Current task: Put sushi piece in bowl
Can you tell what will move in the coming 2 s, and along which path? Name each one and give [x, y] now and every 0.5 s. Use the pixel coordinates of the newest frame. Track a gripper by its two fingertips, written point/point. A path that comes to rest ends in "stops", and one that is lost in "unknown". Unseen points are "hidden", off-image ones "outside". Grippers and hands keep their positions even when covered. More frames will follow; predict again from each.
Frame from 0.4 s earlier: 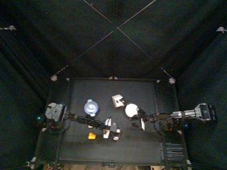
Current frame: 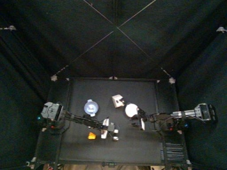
white sushi piece: [116, 131] [106, 126] [98, 115] [94, 105] [93, 107]
robot's left gripper: [115, 129]/[114, 135] [105, 124]/[104, 130] [97, 114]/[97, 119] [93, 105]/[95, 110] [92, 105]/[95, 111]

